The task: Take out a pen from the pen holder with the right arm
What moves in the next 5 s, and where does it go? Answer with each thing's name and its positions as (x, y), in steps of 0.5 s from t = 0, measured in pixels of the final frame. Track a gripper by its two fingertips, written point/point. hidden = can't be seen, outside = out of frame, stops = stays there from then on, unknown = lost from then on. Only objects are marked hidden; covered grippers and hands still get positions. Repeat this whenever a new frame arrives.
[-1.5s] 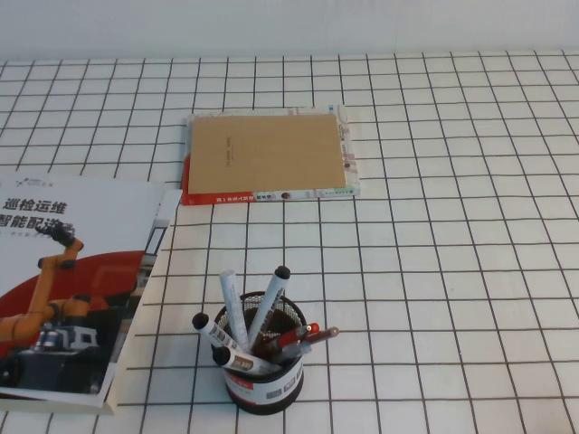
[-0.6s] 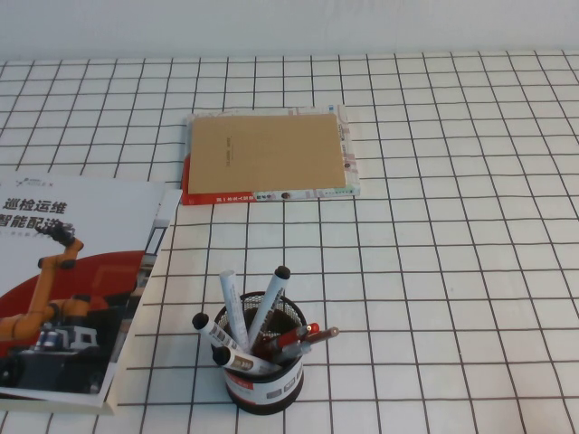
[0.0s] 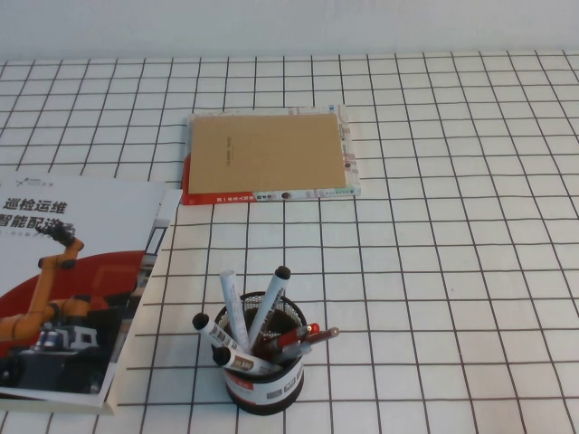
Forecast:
black robot gripper: outside outside outside (356, 279)/(386, 258) (331, 311)/(379, 276) (329, 317)/(376, 280) (335, 370)/(377, 320) (303, 426)/(338, 373) (277, 405)/(314, 354) (264, 380)/(305, 336) (272, 363)/(305, 341)

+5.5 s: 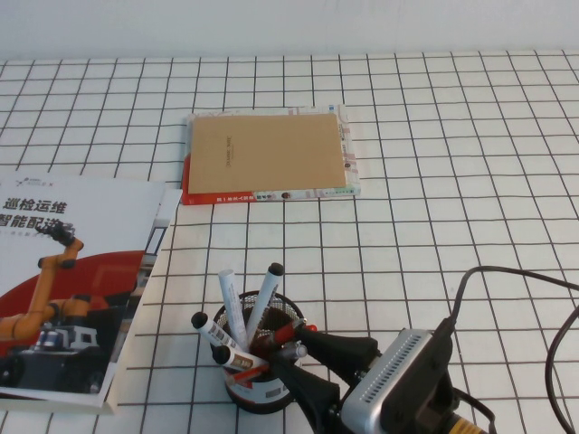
gray pen: (277, 357) (277, 356) (276, 354) (293, 326) (334, 277) (364, 217) (371, 198) (354, 254) (334, 271) (326, 266) (324, 262)
black robot gripper: (271, 362)/(299, 335) (274, 360)/(302, 339) (283, 351)/(303, 335) (305, 318)/(322, 304) (352, 264)/(371, 251) (382, 193)/(403, 181) (382, 161)/(401, 153) (353, 207)/(369, 205) (328, 224)/(342, 224) (316, 224)/(330, 225) (312, 221)/(335, 222)

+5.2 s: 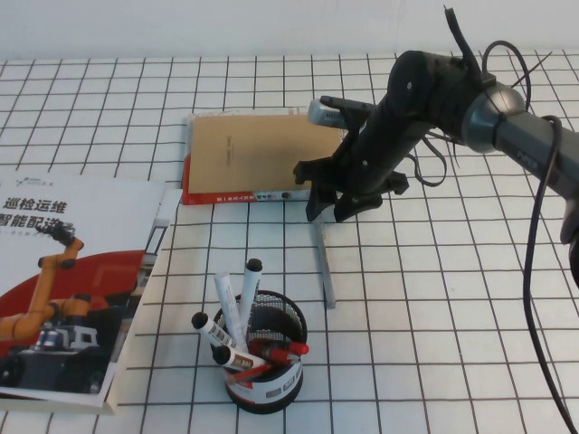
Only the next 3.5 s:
black robot gripper: (310, 219)/(339, 219) (371, 240)/(400, 229) (432, 261)/(461, 240) (481, 265)/(503, 245) (499, 253)/(511, 244) outside outside outside

